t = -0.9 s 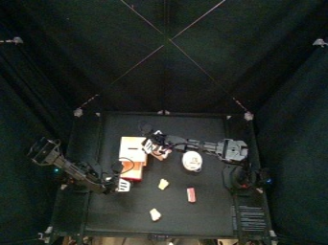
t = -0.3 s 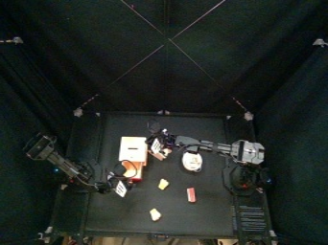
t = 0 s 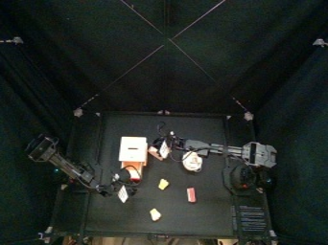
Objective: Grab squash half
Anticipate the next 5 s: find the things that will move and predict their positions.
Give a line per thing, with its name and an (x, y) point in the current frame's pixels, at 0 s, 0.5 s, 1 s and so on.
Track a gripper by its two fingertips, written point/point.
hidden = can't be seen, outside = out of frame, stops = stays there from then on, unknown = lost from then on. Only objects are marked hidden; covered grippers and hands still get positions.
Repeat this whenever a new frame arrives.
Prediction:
yellow squash half: (155, 214) (155, 214) (155, 214) (155, 214) (155, 214) (155, 214) (156, 214) (157, 215) (160, 217) (161, 217) hidden
robot's left gripper: (135, 184)/(138, 193) (144, 193)/(145, 205) (152, 199)/(151, 212) (157, 206)/(153, 220) (158, 212)/(153, 224) (158, 212)/(152, 224) (158, 211)/(153, 223) (159, 212)/(154, 223) (161, 210)/(156, 221) (161, 209)/(157, 221) (161, 213)/(156, 226)
robot's right gripper: (150, 144)/(151, 143) (161, 152)/(161, 151) (173, 164)/(173, 163) (182, 165)/(182, 164) stops

